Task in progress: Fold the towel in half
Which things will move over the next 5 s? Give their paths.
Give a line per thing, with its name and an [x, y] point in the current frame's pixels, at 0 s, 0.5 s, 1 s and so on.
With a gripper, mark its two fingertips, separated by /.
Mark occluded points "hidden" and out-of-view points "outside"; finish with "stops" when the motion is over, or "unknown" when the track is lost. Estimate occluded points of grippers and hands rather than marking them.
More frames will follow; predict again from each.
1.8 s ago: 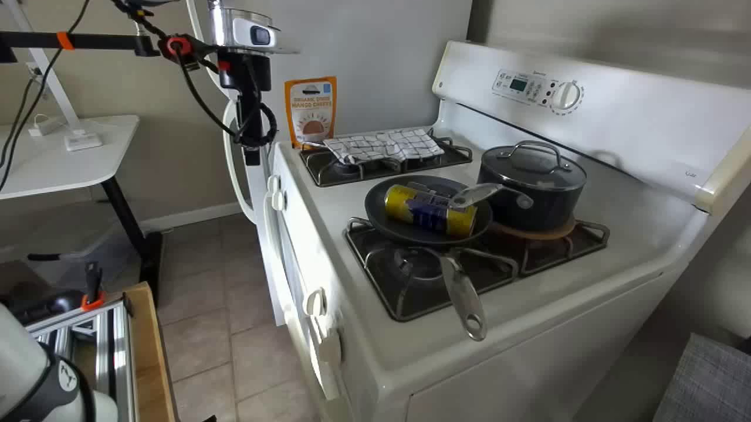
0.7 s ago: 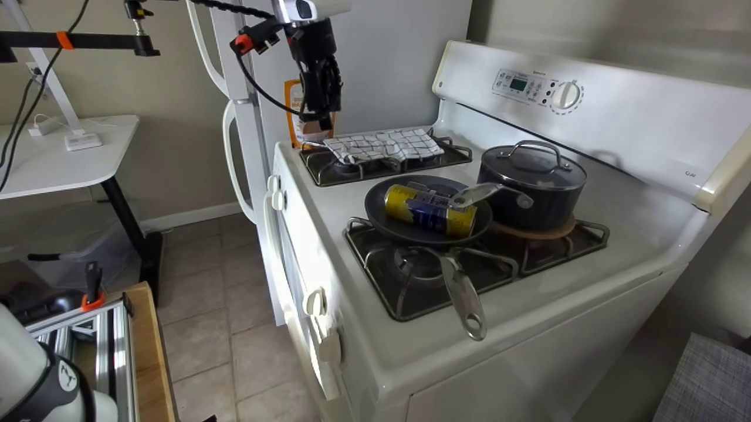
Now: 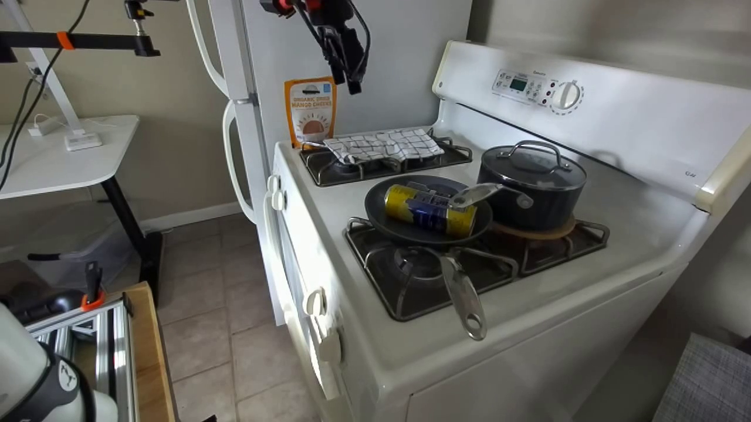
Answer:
gripper: [357, 93]/[342, 85] [340, 108]/[317, 101] [343, 98]/[312, 94] [343, 90]/[303, 89] [357, 107]/[319, 110] [355, 97]/[318, 102] [338, 124]/[300, 132] [349, 119]/[314, 132] [347, 139]/[331, 146] [341, 138]/[322, 146] [340, 145]/[325, 152]

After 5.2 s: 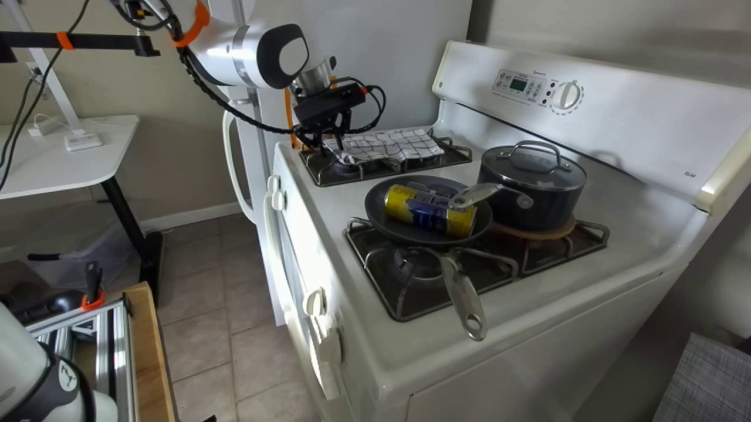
white checkered towel: [383, 145] [383, 145] [382, 145] [381, 144] [364, 140] [353, 138] [357, 139] [364, 137] [370, 136] [373, 143] [373, 145]
gripper: [340, 149]/[326, 155] [343, 147]/[329, 155] [341, 150]/[334, 154] [339, 149]/[339, 149] [319, 130]/[319, 130] [311, 112]/[311, 112] [341, 123]/[341, 123] [369, 116]/[369, 116] [387, 111]/[387, 111] [390, 128]/[390, 128] [395, 137]/[388, 141]

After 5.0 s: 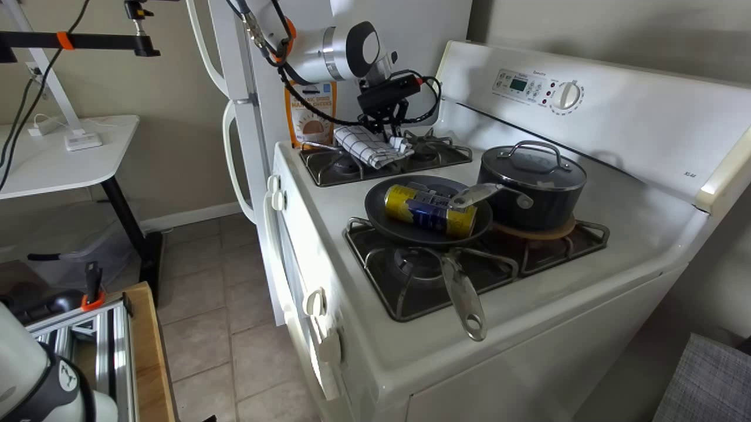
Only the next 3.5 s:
gripper: [395, 137]/[388, 141] [398, 97]/[373, 109] [356, 99]/[321, 107] [368, 124]/[333, 132] [386, 139]/[352, 144] [385, 146]/[352, 148] [382, 136]/[350, 138] unknown

